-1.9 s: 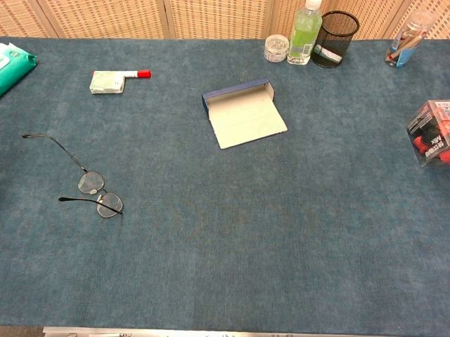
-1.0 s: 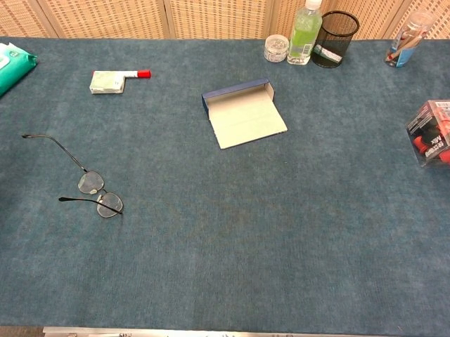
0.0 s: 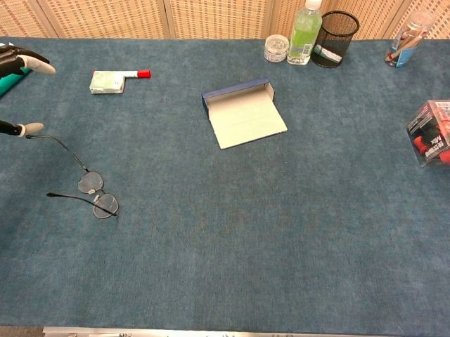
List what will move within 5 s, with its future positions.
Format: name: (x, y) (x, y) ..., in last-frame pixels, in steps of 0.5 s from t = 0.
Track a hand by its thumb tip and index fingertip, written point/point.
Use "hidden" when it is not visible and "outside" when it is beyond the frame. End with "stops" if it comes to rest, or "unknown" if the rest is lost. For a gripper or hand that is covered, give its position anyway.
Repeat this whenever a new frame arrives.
black wire-frame glasses: (84, 185) (84, 188) (85, 190) (86, 192) (86, 192) (86, 192) (88, 194) (89, 196) stops
left robot hand: (42, 126)/(54, 72) (49, 131)/(62, 77) (56, 146)/(71, 91) (65, 167)/(86, 117) (64, 164)/(85, 114) (63, 157)/(84, 105) (75, 168)/(96, 118) (81, 179)/(105, 131) (88, 186)/(113, 141) (90, 190)/(116, 148) (87, 187)/(114, 146)

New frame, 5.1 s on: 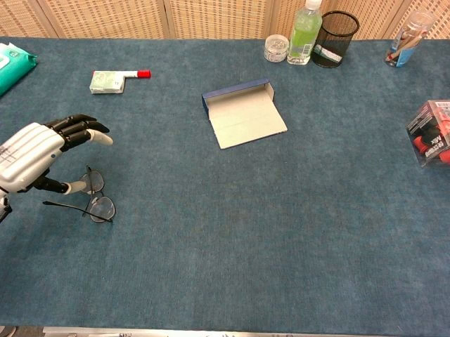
left robot hand: (85, 185)/(112, 143) (89, 185)/(115, 141) (92, 187)/(119, 140) (93, 190)/(120, 140) (93, 192)/(122, 145) (89, 183)/(115, 131) (94, 189)/(121, 136) (98, 196)/(127, 146) (97, 197)/(125, 147) (79, 192)/(107, 139) (57, 199)/(86, 141)

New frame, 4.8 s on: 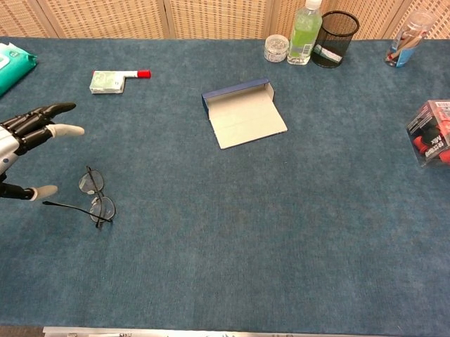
left robot hand: (56, 189)/(83, 131) (57, 214)/(92, 155) (62, 232)/(102, 171) (73, 209)/(102, 138) (78, 203)/(103, 133) (82, 197)/(108, 128) (79, 214)/(112, 150) (84, 207)/(112, 137) (84, 187)/(104, 117) (89, 178)/(107, 113) (89, 174)/(107, 111)

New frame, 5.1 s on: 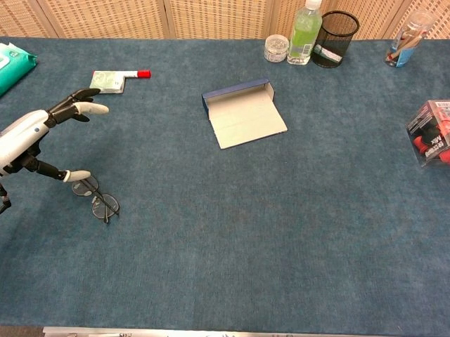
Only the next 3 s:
left robot hand: (89, 173)/(108, 110) (91, 174)/(109, 114) (92, 175)/(110, 118) (94, 177)/(111, 122) (92, 177)/(109, 120) (51, 165)/(62, 92) outside

